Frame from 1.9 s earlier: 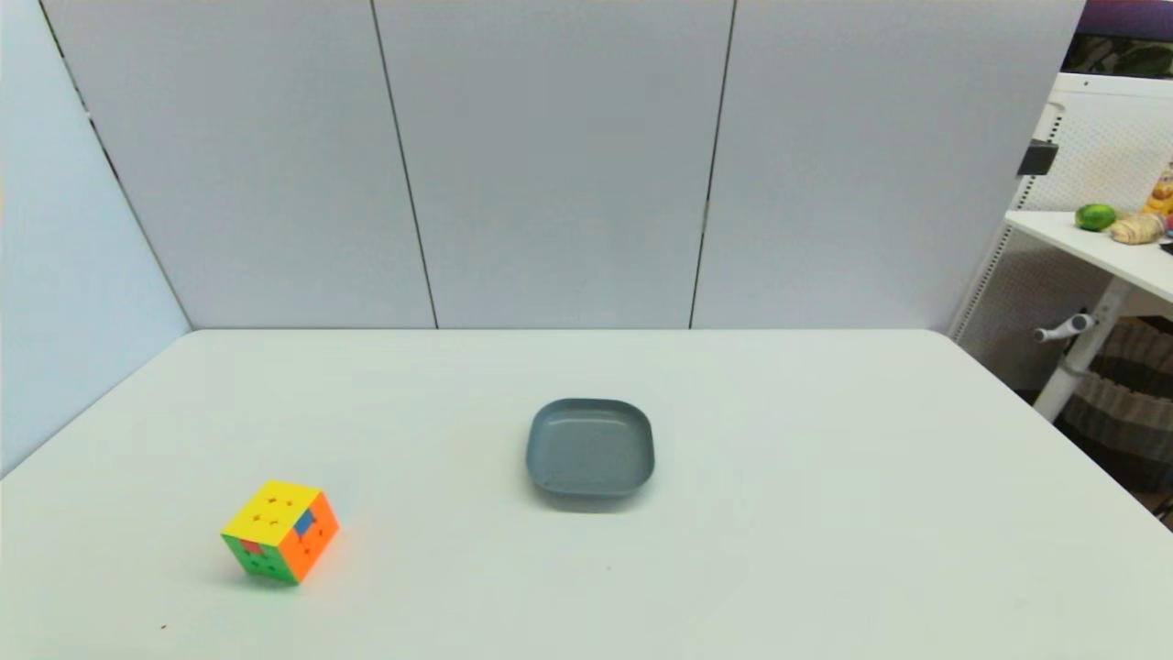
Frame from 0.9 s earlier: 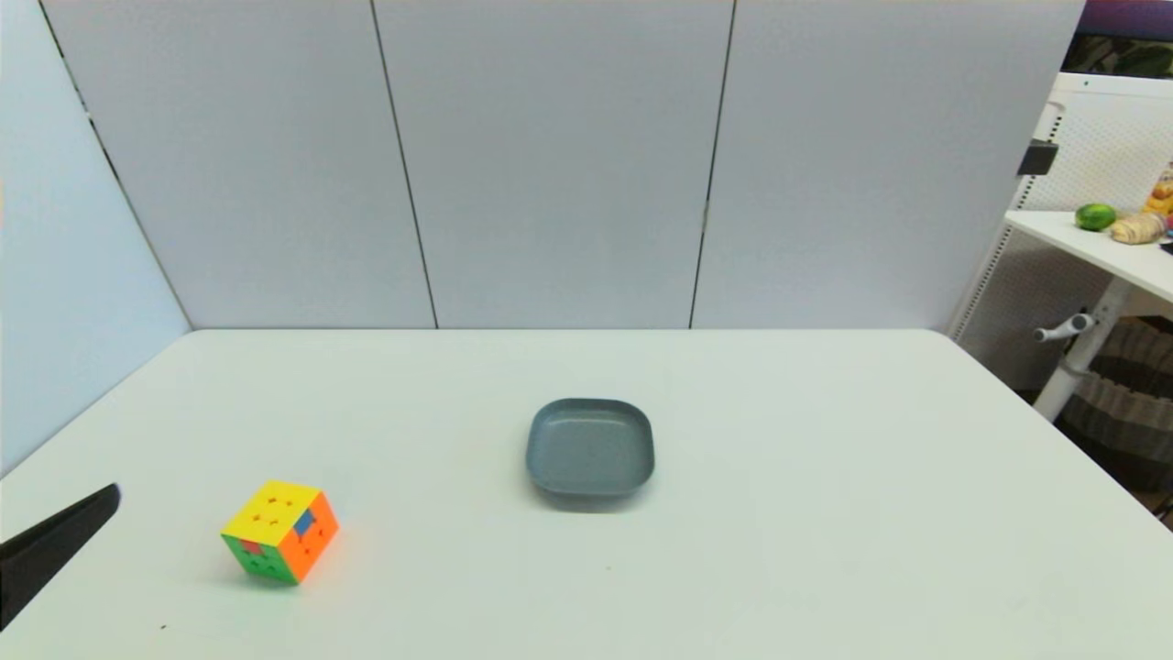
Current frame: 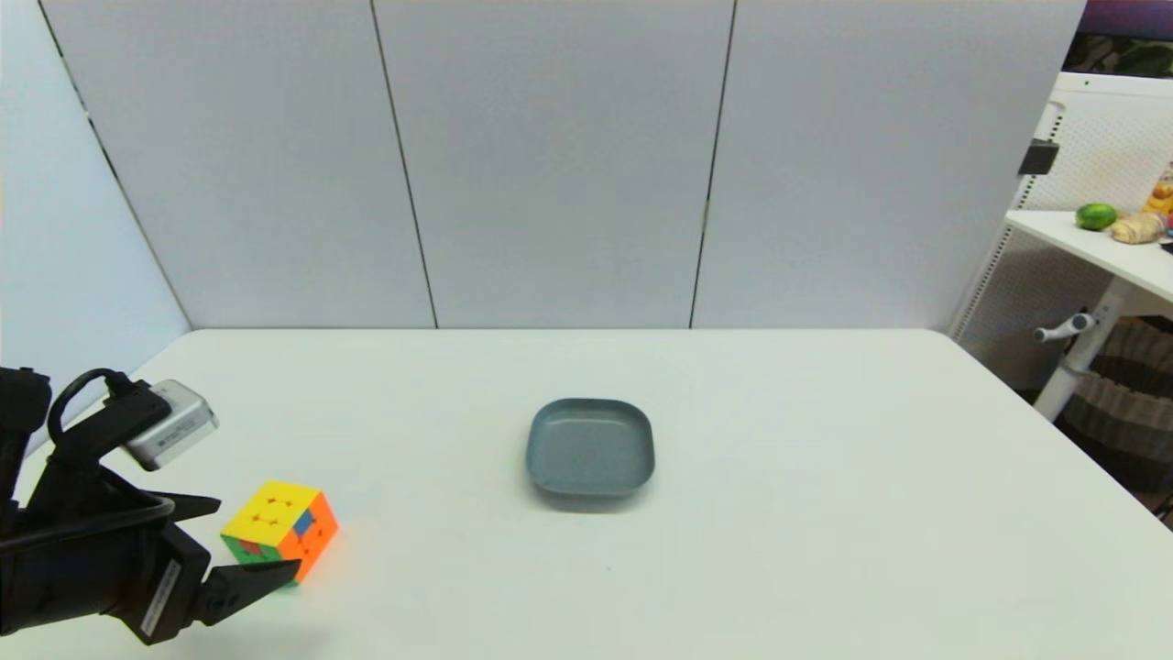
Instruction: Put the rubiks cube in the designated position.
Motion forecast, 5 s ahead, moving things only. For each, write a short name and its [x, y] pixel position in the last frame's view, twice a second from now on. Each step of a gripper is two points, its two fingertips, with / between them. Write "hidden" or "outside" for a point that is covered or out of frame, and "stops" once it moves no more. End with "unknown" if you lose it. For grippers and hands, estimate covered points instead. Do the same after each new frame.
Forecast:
multicolored rubiks cube: [280, 532] [280, 532] [280, 532] [279, 532] [277, 532] [289, 468] [314, 409] [405, 399] [520, 358] [625, 379] [729, 400]
robot's left gripper: [201, 513]/[284, 574] [231, 497]/[311, 545] [241, 484]/[324, 519] [244, 500]/[322, 533] [260, 514]/[304, 534] [274, 444]/[319, 462] [296, 385]/[341, 407] [388, 385]/[425, 410] [523, 321]/[561, 346] [684, 330]/[733, 362] [713, 374]/[762, 405]

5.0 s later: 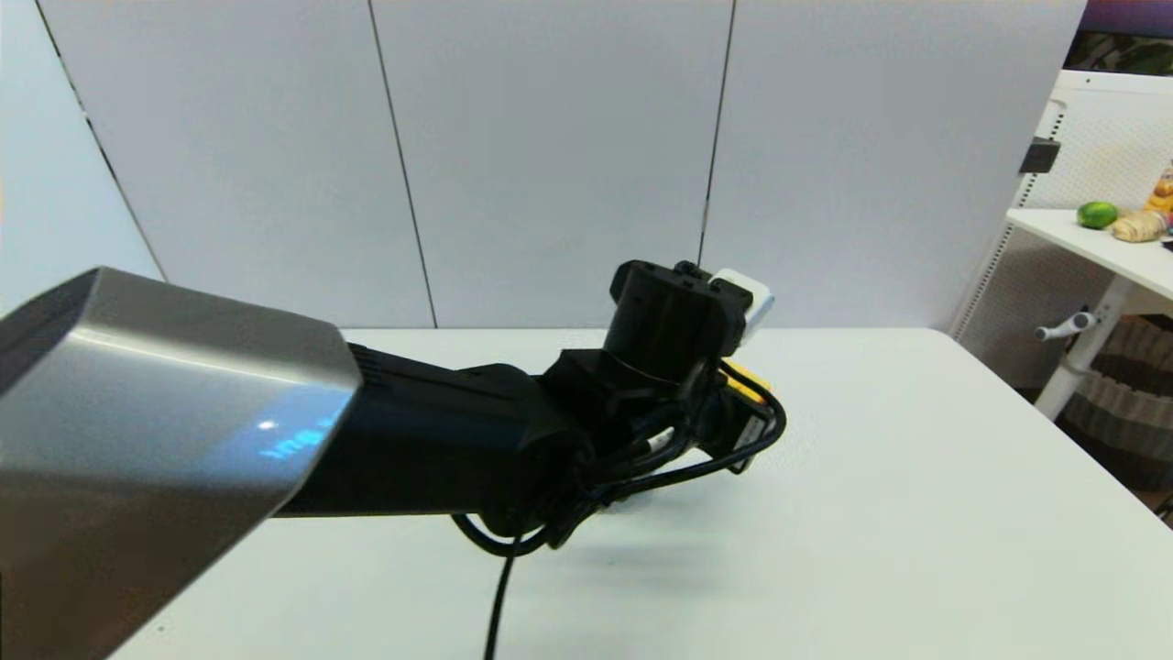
multicolored rubiks cube: [729, 400] [711, 410] [692, 421] [676, 430] stops
robot's left gripper: [713, 374]/[762, 405] [667, 389]/[711, 411] [658, 396]/[701, 418] [662, 395]/[708, 419] [655, 388]/[724, 423] [567, 312]/[645, 336] [357, 253]/[437, 275] [166, 370]/[272, 392] [28, 577]/[164, 615] outside outside

